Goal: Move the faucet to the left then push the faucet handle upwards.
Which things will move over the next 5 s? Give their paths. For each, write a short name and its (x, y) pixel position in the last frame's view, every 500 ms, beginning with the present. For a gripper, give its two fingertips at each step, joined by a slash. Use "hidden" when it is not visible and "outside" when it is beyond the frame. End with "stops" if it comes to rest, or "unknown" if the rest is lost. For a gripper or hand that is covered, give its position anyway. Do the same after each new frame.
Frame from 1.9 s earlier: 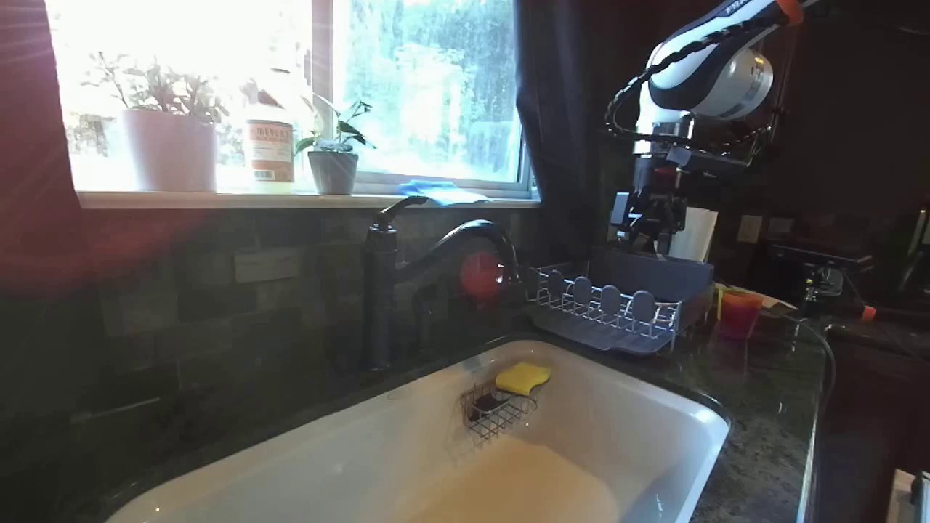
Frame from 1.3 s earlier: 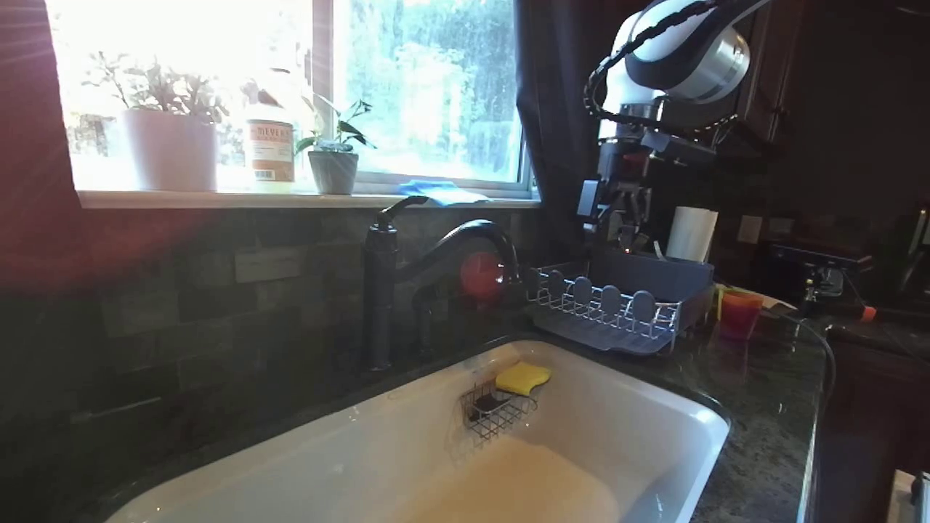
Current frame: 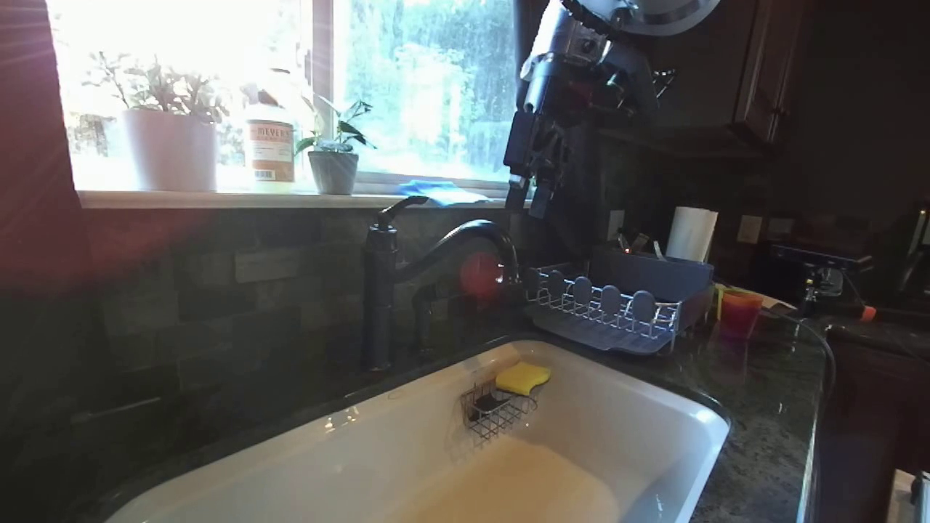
black faucet spout: (456, 251) (456, 251) (456, 251) (456, 251) (456, 251) (450, 252) (435, 254) (410, 257) (386, 259) (375, 259) (378, 259)
gripper: (535, 218)/(515, 212) (520, 233)/(499, 230) (486, 252)/(474, 253) (486, 262)/(483, 263) (490, 268)/(486, 269) (486, 275)/(483, 276) (451, 281)/(447, 282) (413, 284)/(408, 285) (368, 284)/(361, 284) (362, 288)/(341, 287) (421, 256)/(368, 271)

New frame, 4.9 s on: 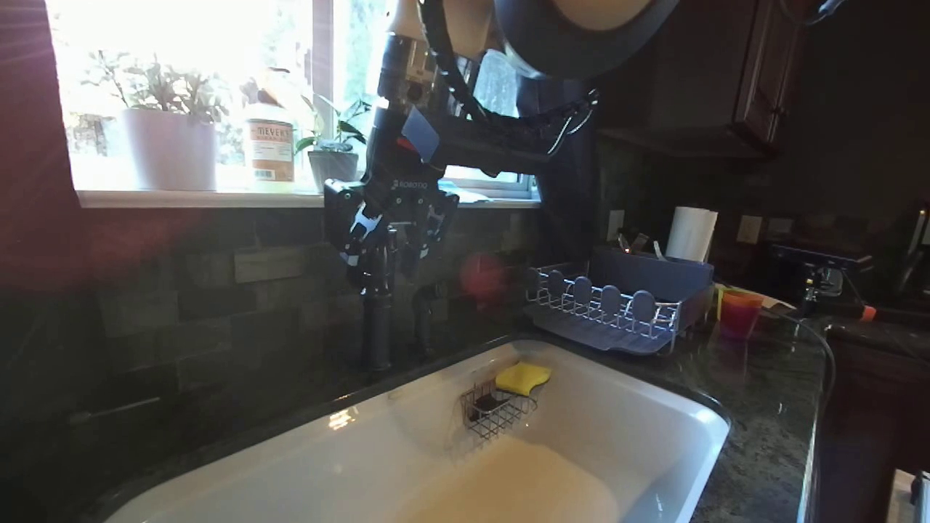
gripper: (404, 273)/(356, 282) (459, 230)/(401, 250) (520, 198)/(472, 210) (508, 241)/(459, 248) (499, 232)/(452, 237) (473, 202)/(428, 200) (446, 204)/(414, 203) (423, 206)/(399, 205) (414, 199)/(403, 199) (412, 196)/(401, 196) (402, 183)/(392, 182)

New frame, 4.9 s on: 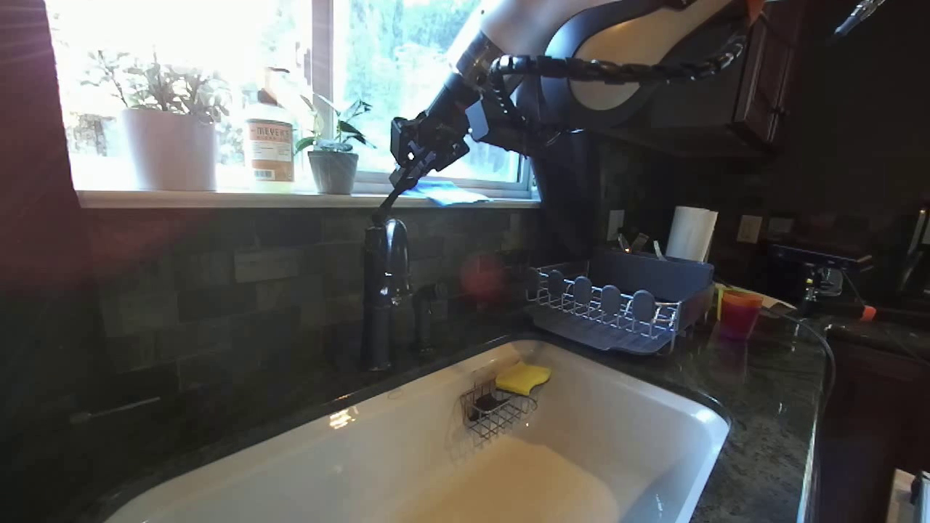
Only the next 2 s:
gripper: (404, 184)/(393, 183) (406, 178)/(387, 176) (474, 194)/(430, 202) (515, 187)/(470, 191) (525, 170)/(482, 169)

